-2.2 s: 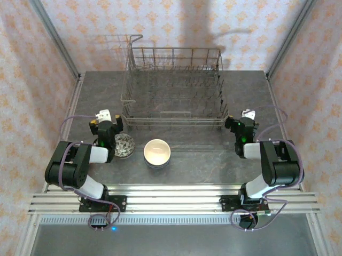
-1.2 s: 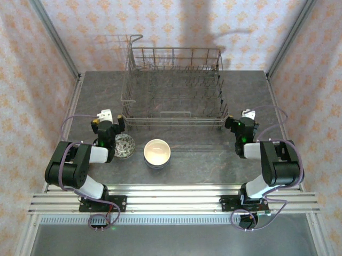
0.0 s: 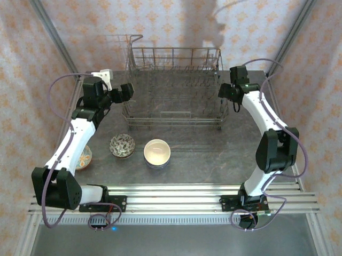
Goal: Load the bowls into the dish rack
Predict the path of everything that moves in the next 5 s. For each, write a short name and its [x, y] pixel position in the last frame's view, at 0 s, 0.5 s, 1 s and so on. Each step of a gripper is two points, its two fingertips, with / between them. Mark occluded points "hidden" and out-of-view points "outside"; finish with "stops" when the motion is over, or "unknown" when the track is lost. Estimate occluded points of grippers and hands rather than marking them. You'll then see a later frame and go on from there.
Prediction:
grey wire dish rack: [174, 89] [175, 89] [182, 89] [196, 90] [209, 92] [211, 92] [210, 91] [210, 91] [214, 94] [218, 97] [220, 99]
robot's left gripper: [111, 88]/[129, 86] [111, 88]/[129, 85] [117, 93]/[134, 88] [136, 95]/[151, 92] [153, 99]/[168, 98] [149, 76]/[166, 76] [160, 86]/[168, 85] [168, 95]/[171, 94] [174, 100]/[177, 99] [184, 111]/[188, 111] [181, 113]/[194, 116]
robot's right gripper: [224, 93]/[239, 97] [227, 97]/[239, 100] [233, 96]/[244, 101] [248, 97]/[257, 103] [263, 100]/[276, 108] [260, 112]/[275, 122] [248, 124]/[261, 134] [249, 118]/[260, 128] [255, 119]/[267, 129] [260, 117]/[275, 129] [261, 113]/[276, 125]

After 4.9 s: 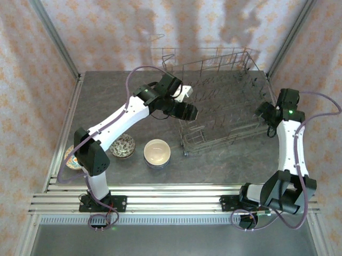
cream bowl: [157, 152] [157, 152] [157, 152] [157, 152] [157, 152] [157, 152] [158, 152] [157, 148] [157, 125] [156, 101] [168, 81]
robot's left gripper: [183, 113]/[195, 116] [161, 99]/[175, 101] [141, 121]/[152, 124] [144, 137]/[154, 143] [146, 142]/[154, 146] [148, 145]/[152, 147] [148, 146]/[149, 146] [148, 142]/[148, 142] [141, 129]/[141, 129] [143, 105]/[143, 105] [157, 80]/[157, 80]
robot's right gripper: [261, 113]/[277, 126] [261, 109]/[276, 121] [258, 105]/[273, 116] [251, 104]/[266, 114] [252, 105]/[267, 116] [251, 109]/[266, 119] [251, 109]/[266, 119] [249, 108]/[264, 118] [240, 92]/[255, 101] [226, 81]/[241, 86] [205, 78]/[219, 79]

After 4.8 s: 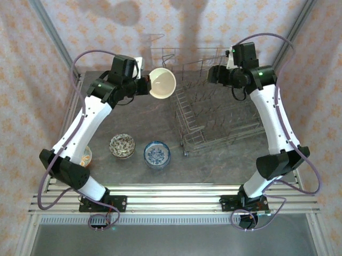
cream bowl: [161, 83] [178, 77] [183, 76] [186, 76] [189, 77] [195, 79] [216, 84] [237, 88] [249, 87] [258, 87] [262, 89]
robot's left gripper: [149, 84]/[149, 84] [166, 77]/[166, 77] [171, 76]/[171, 76] [173, 77]/[173, 77] [176, 77]/[176, 77] [172, 75]/[181, 75] [156, 71]/[168, 70] [147, 76]/[158, 73] [151, 82]/[160, 78] stops
robot's right gripper: [212, 76]/[226, 79] [195, 77]/[207, 77] [193, 77]/[201, 76] [198, 77]/[203, 77] [203, 77]/[203, 77] [205, 80]/[205, 80] [224, 83]/[224, 83] [251, 88]/[251, 88] [262, 86]/[262, 86] [270, 85]/[270, 85] [272, 88]/[272, 88]

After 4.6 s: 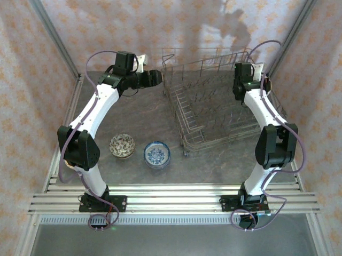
cream bowl: [260, 87] [263, 90] [265, 92] [264, 93] [261, 94] [260, 95] [260, 95] [259, 95] [259, 95] [257, 98] [255, 101]
robot's left gripper: [151, 80]/[161, 78] [150, 81]/[160, 79] [149, 81]/[160, 78] [149, 81]/[160, 78] [149, 82]/[160, 79] [149, 85]/[160, 82] stops
robot's right gripper: [270, 86]/[270, 86] [273, 89]/[273, 89] [273, 88]/[273, 88] [272, 88]/[272, 88] [268, 91]/[268, 91] [267, 93]/[267, 93] [263, 96]/[267, 95] [262, 97]/[267, 94] [260, 98]/[266, 95] [255, 102]/[261, 99] [254, 104]/[260, 101]

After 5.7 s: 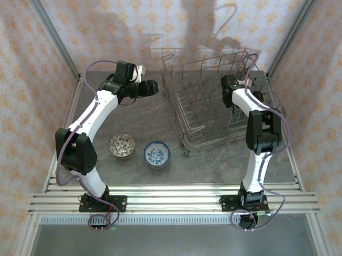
blue and white floral bowl: [157, 154] [157, 154] [157, 154] [157, 154] [157, 154] [157, 154] [158, 153] [159, 149] [158, 144] [155, 141] [153, 109]
robot's left gripper: [146, 91]/[157, 88] [145, 94]/[156, 92] [141, 108]/[152, 108] [143, 136]/[152, 138] [143, 146]/[150, 148] [146, 149]/[150, 150] [147, 149]/[148, 150] [148, 146]/[149, 146] [147, 143]/[148, 143] [144, 139]/[144, 139] [141, 108]/[141, 108]
robot's right gripper: [252, 103]/[262, 100] [248, 101]/[258, 98] [243, 99]/[255, 98] [238, 103]/[251, 104] [236, 110]/[249, 111] [236, 109]/[249, 110] [235, 109]/[248, 110] [235, 110]/[248, 110] [235, 110]/[248, 111] [235, 109]/[248, 110] [232, 96]/[246, 98]

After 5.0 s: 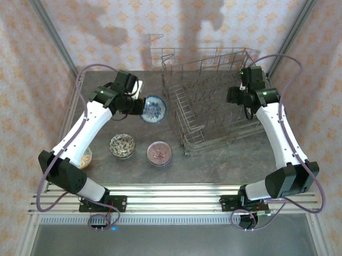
blue and white floral bowl: [153, 109] [161, 81] [180, 74] [192, 76] [196, 77] [198, 78] [199, 77] [201, 76] [206, 77] [220, 84] [235, 90]
robot's left gripper: [141, 109]/[141, 109] [148, 80]/[148, 80] [170, 73]/[170, 73] [183, 76]/[183, 76] [185, 75]/[185, 75] [186, 76]/[186, 76] [188, 76]/[188, 76] [189, 76]/[189, 76] [188, 73]/[193, 73] [181, 74]/[190, 75] [162, 87]/[172, 87]
robot's right gripper: [232, 96]/[246, 98] [220, 72]/[233, 73] [195, 70]/[205, 68] [203, 73]/[210, 71] [207, 80]/[213, 79] [210, 81]/[212, 81] [211, 79]/[214, 79] [214, 78]/[214, 78] [217, 79]/[217, 79] [226, 83]/[226, 83] [246, 92]/[246, 92]

